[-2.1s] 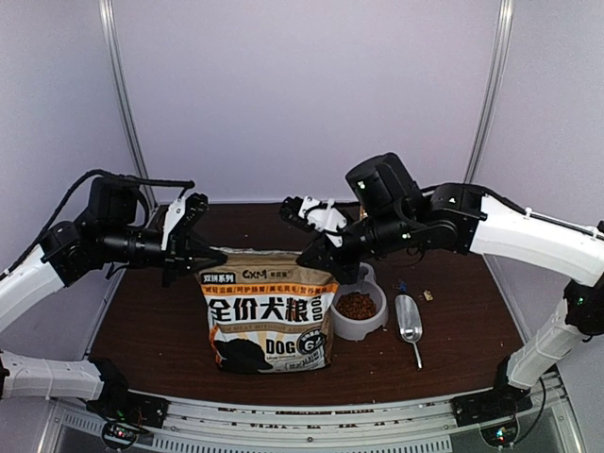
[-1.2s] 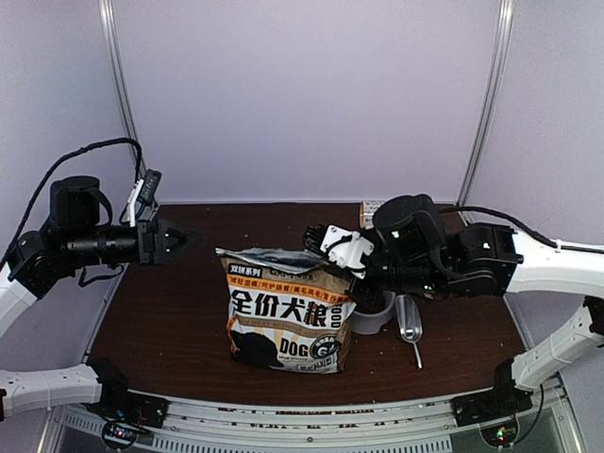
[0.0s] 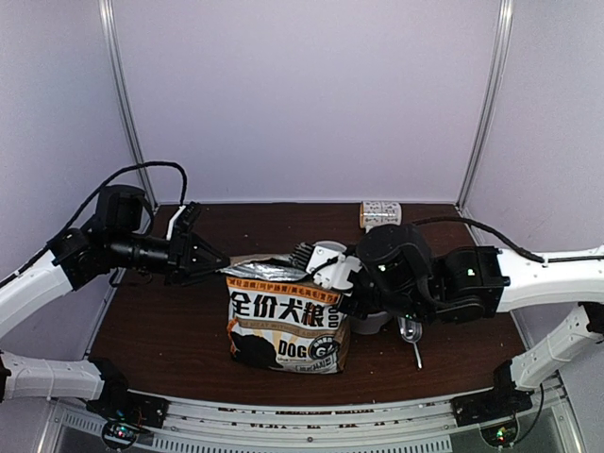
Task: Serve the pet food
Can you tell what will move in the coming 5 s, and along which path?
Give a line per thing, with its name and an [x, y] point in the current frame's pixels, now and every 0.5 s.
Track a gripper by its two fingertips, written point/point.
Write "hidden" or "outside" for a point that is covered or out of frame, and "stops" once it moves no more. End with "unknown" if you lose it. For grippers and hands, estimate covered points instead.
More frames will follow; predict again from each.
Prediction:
robot's left gripper: [223, 271]/[229, 263] [227, 265]/[227, 265] [224, 266]/[224, 266] [222, 269]/[222, 269] [216, 272]/[216, 272] stops
robot's right gripper: [321, 274]/[322, 273] [322, 299]/[331, 271] [304, 252]/[322, 222] [251, 261]/[263, 246] [288, 283]/[294, 274] [321, 284]/[340, 265] [356, 265]/[372, 265] [353, 273]/[363, 287] [345, 280]/[354, 297] [333, 284]/[343, 302] [339, 278]/[345, 293]

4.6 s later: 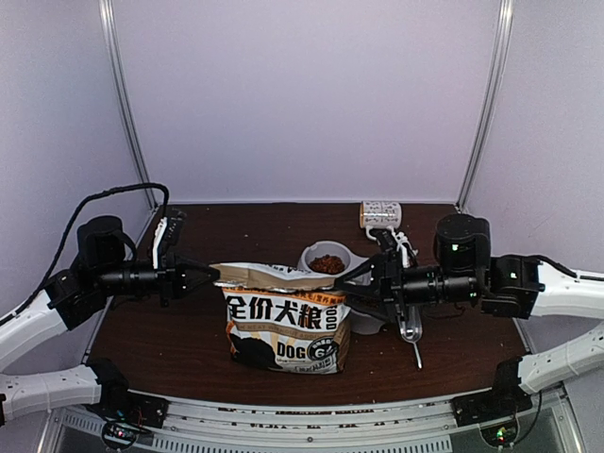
robot's left gripper: [217, 272]/[217, 272] [217, 272]/[217, 273] [214, 273]/[214, 273] [214, 272]/[214, 272] [193, 241]/[206, 259] [222, 265]/[225, 274] [229, 273]/[229, 273] [227, 276]/[227, 276] stops
robot's right gripper: [336, 283]/[345, 300] [338, 279]/[343, 291] [337, 284]/[337, 284] [340, 288]/[340, 288] [341, 287]/[341, 287] [341, 287]/[341, 287] [346, 287]/[346, 287] [354, 266]/[362, 262] [305, 244]/[320, 228] [245, 282]/[253, 264] [242, 285]/[247, 267]

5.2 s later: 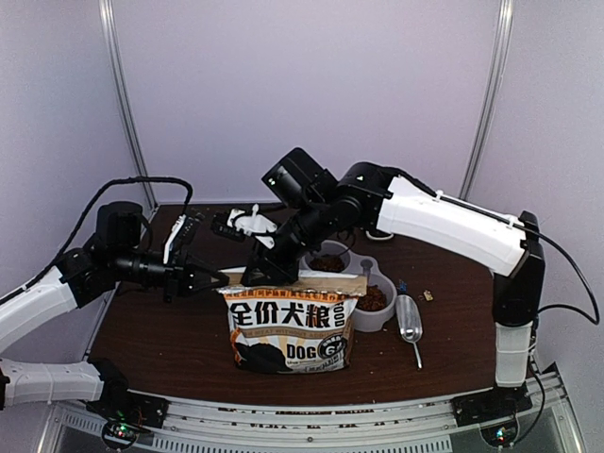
robot's left gripper: [226, 278]/[226, 279] [227, 278]/[227, 279] [226, 277]/[226, 278] [227, 277]/[227, 277] [226, 277]/[226, 278] [224, 276]/[224, 277] [223, 276]/[223, 277] [215, 245]/[218, 268] [196, 219]/[203, 245] stops
robot's right gripper: [246, 284]/[248, 275] [276, 280]/[277, 276] [306, 283]/[306, 282] [325, 281]/[326, 281] [352, 280]/[354, 276] [379, 266]/[391, 252] [417, 261]/[439, 259] [426, 288]/[441, 284] [424, 295]/[436, 291] [426, 294]/[430, 293] [429, 291]/[430, 291]

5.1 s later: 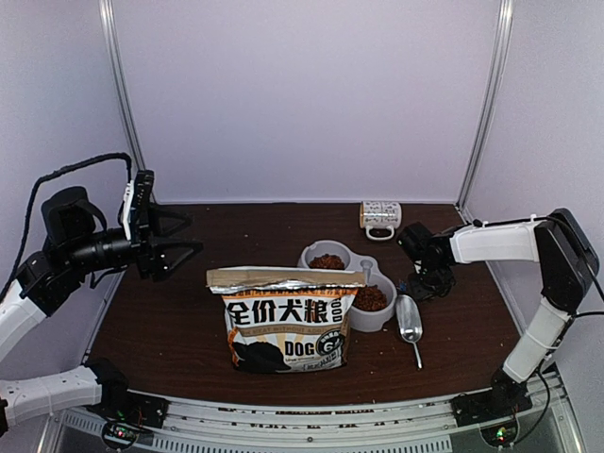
gold binder clip: hidden [428, 294] [428, 294] [428, 294] [428, 294] [421, 274] [400, 253] [346, 260] [315, 268] [310, 276] [310, 276]
robot's left gripper: [193, 218]/[201, 244] [197, 211]/[206, 239] [203, 211]/[211, 239] [203, 212]/[211, 240] [203, 211]/[212, 240] [203, 212]/[212, 241] [228, 212]/[233, 245] [289, 243]/[283, 284] [308, 264]/[299, 295] [308, 274]/[304, 290] [307, 278]/[305, 285]
robot's right gripper: [430, 290]/[430, 290] [431, 254]/[431, 254] [421, 284]/[433, 279] [422, 291]/[431, 287] [424, 292]/[428, 290] [429, 286]/[429, 286] [404, 248]/[405, 248] [353, 250]/[353, 250] [322, 260]/[322, 260] [316, 268]/[316, 267] [315, 267]/[315, 267]

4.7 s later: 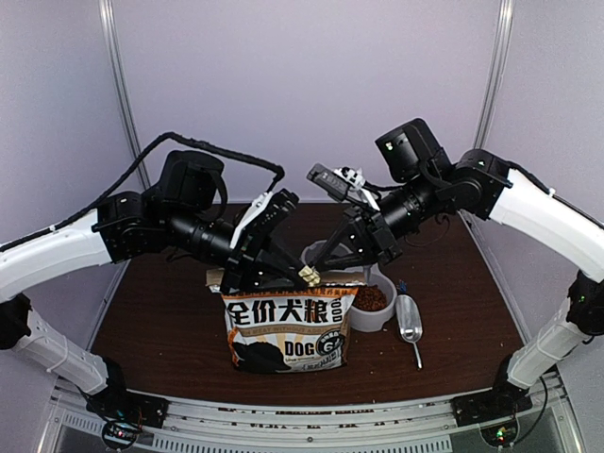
gold binder clip: [310, 276] [310, 276] [311, 276] [312, 273] [312, 274] [312, 272] [312, 272] [312, 273] [312, 273] [303, 268] [284, 261]
robot's left gripper: [308, 277]/[305, 287] [307, 281]/[306, 284] [307, 281]/[306, 284] [307, 279]/[307, 281] [309, 280]/[309, 282] [310, 279]/[310, 281] [310, 279]/[310, 281] [311, 280]/[310, 282] [284, 238]/[284, 272] [237, 256]/[248, 278] [234, 268]/[241, 280]
robot's right gripper: [316, 267]/[316, 267] [315, 267]/[315, 267] [316, 269]/[314, 258] [331, 258]/[328, 239] [322, 280]/[324, 256] [315, 282]/[318, 262] [316, 279]/[319, 263] [317, 276]/[319, 267] [317, 272]/[318, 265] [306, 263]/[308, 256] [294, 257]/[295, 251]

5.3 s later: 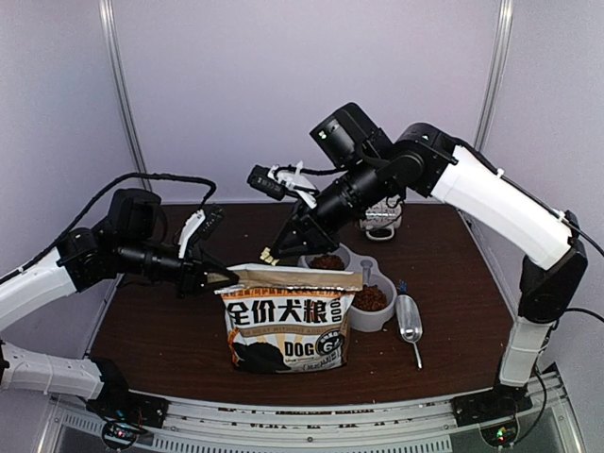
gold binder clip: [270, 257] [262, 267] [260, 268] [252, 263] [246, 263] [241, 263] [238, 264] [240, 267] [243, 269] stops
robot's right gripper: [273, 254]/[275, 249] [266, 264]/[268, 259] [266, 264]/[267, 259] [259, 258]/[261, 254] [251, 248]/[253, 244] [244, 255]/[245, 251] [244, 266]/[244, 261] [247, 266]/[247, 262] [253, 269]/[253, 263] [258, 269]/[258, 264] [254, 272]/[255, 267]

